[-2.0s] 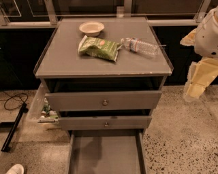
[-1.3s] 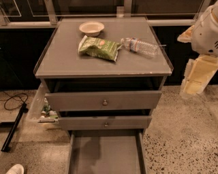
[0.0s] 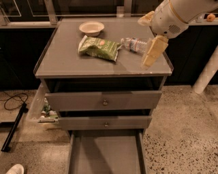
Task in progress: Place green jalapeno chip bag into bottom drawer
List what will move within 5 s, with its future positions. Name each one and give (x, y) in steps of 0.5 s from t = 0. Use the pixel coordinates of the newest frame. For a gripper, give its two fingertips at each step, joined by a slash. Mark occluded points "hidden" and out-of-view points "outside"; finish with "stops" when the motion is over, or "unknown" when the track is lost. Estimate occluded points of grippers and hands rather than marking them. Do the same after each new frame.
robot gripper: (144, 68)/(138, 22) (139, 66)/(134, 22) (124, 60)/(124, 22) (115, 59)/(120, 27) (110, 59)/(118, 33) (107, 59)/(115, 32) (106, 60)/(114, 34) (105, 59)/(113, 36) (105, 55)/(109, 41) (106, 53)/(108, 44) (106, 51)/(108, 45)

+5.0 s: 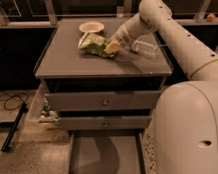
green jalapeno chip bag: (97, 45) (99, 45) (102, 45) (107, 47) (115, 51) (125, 66) (134, 84) (134, 88) (135, 103) (136, 117) (136, 127)
robot gripper: (106, 51)/(108, 45) (108, 52)/(110, 45) (112, 52)/(114, 45) (118, 53)/(120, 45) (128, 58)/(130, 49) (138, 74)/(140, 64) (147, 92)/(149, 82) (147, 97)/(149, 87) (147, 111)/(149, 102) (146, 125)/(148, 117) (145, 135)/(147, 127)

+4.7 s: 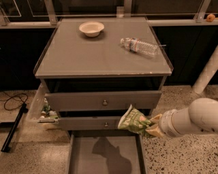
green jalapeno chip bag: (137, 122) (136, 130) (135, 137) (132, 137) (129, 138) (125, 138) (124, 139) (123, 141) (119, 145) (115, 150) (112, 151)
robot gripper: (146, 130)/(148, 122) (145, 137)/(146, 129) (143, 144)/(145, 137) (141, 145)/(143, 138) (137, 145)/(139, 138) (133, 144)/(135, 138) (132, 144)/(134, 138) (131, 146)/(132, 140) (127, 150)/(128, 145) (122, 155)/(124, 149) (120, 156)/(121, 150)

